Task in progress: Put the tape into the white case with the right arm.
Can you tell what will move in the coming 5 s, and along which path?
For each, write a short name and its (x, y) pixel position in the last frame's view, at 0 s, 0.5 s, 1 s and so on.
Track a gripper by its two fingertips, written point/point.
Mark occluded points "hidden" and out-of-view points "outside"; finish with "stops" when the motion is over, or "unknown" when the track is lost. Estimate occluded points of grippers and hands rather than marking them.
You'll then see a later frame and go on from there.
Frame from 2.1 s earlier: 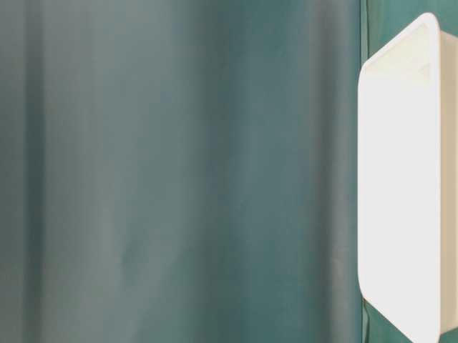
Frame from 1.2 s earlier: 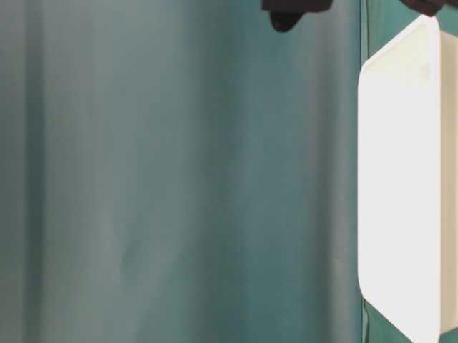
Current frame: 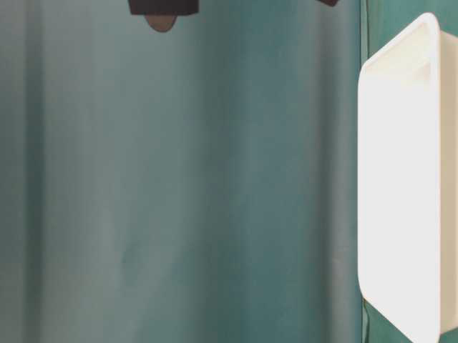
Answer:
green tape roll: hidden (432, 42) (377, 77) (396, 100) (415, 123) (419, 123) (423, 124) stops
robot's right gripper: outside (421, 56)/(416, 58) (365, 84)/(362, 83) (369, 86)/(367, 85) (382, 90)/(365, 79) (377, 18)/(360, 15) outside outside outside outside outside

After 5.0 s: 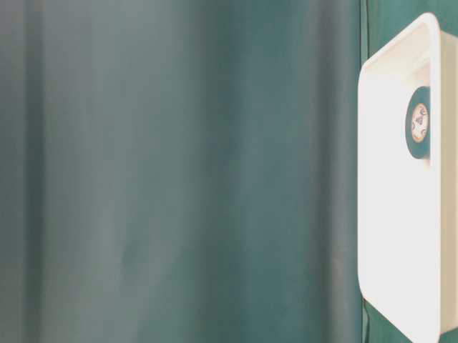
yellow tape roll: hidden hidden hidden hidden hidden hidden hidden (457, 109) (404, 128) (385, 123) (376, 111)
robot's right gripper: outside outside/(435, 90) outside/(455, 140) outside outside outside outside outside (422, 128)/(416, 128) (357, 128)/(354, 126) (356, 123)/(354, 120)

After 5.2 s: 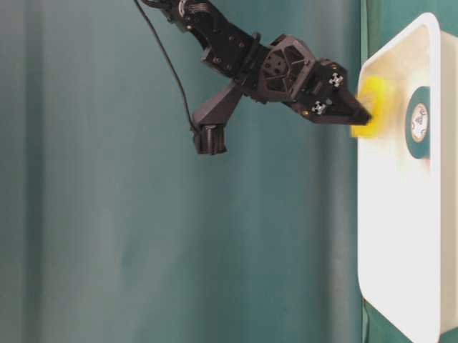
yellow tape roll: (372, 107) (399, 109) stops
robot's right gripper: (362, 123)/(354, 114) (378, 119)/(361, 103) (360, 40)/(345, 31) outside outside outside outside outside outside outside outside

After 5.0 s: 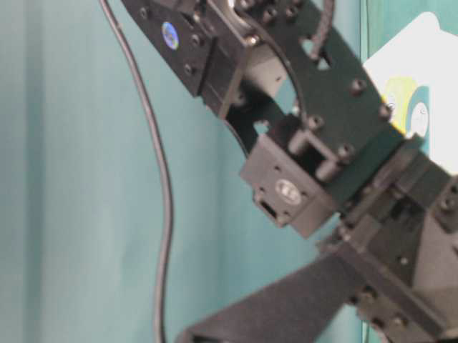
white tape roll: hidden hidden hidden hidden hidden hidden hidden (390, 309) (378, 278) (389, 265) (417, 265)
robot's right gripper: outside outside outside outside outside outside outside/(425, 338) (361, 293)/(359, 288) (358, 266)/(355, 261) (368, 253)/(365, 249) (380, 270)/(360, 244)

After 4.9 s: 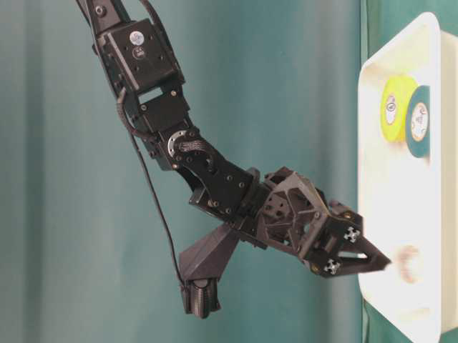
white tape roll: (414, 264) (429, 267) (429, 267) (429, 267) (429, 267) (429, 267) (429, 267) (429, 267) (429, 267) (429, 267) hidden
robot's right gripper: (375, 264)/(364, 249) (366, 257)/(348, 232) (351, 173)/(336, 159) (357, 67)/(343, 67) outside outside outside outside outside/(404, 27) (455, 246)/(420, 241) outside

